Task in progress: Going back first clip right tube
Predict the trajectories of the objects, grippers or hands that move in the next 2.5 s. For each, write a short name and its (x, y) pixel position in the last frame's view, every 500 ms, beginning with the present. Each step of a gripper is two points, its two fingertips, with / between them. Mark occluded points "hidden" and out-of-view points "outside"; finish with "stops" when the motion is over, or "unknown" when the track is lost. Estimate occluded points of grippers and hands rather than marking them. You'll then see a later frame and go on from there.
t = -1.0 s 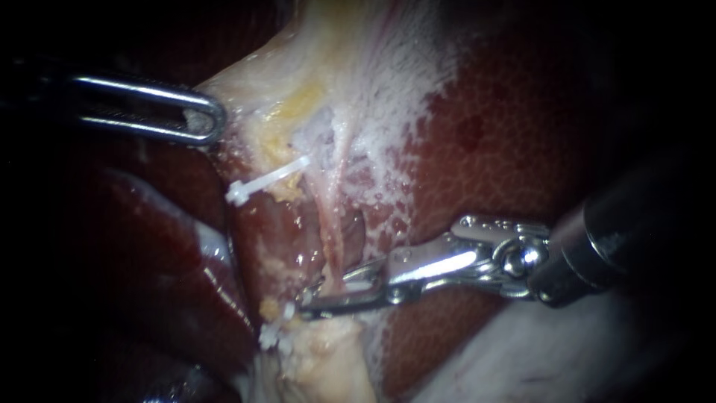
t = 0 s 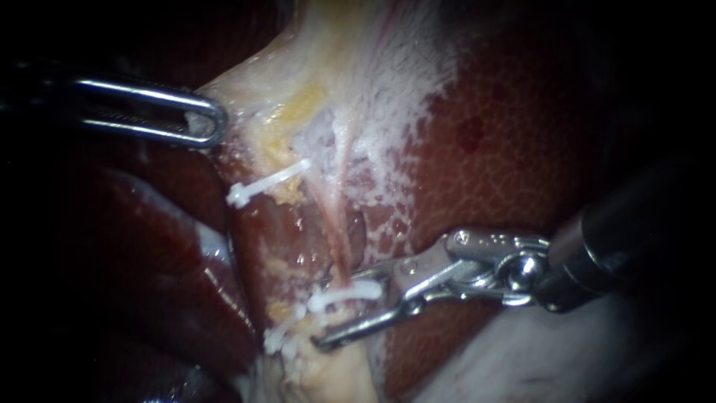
pale gallbladder tissue: (312, 94) (312, 95) (311, 96) (314, 98) (318, 101) (335, 105)
left gripper: (224, 129)/(220, 123) (223, 131)/(220, 125) (223, 133)/(219, 127) (230, 138)/(226, 133) (238, 144)/(234, 139) (294, 176)/(290, 170)
right gripper: (320, 281)/(315, 344) (347, 261)/(350, 328) (375, 241)/(384, 313) (403, 223)/(413, 297) (431, 205)/(442, 280) (437, 201)/(449, 276)

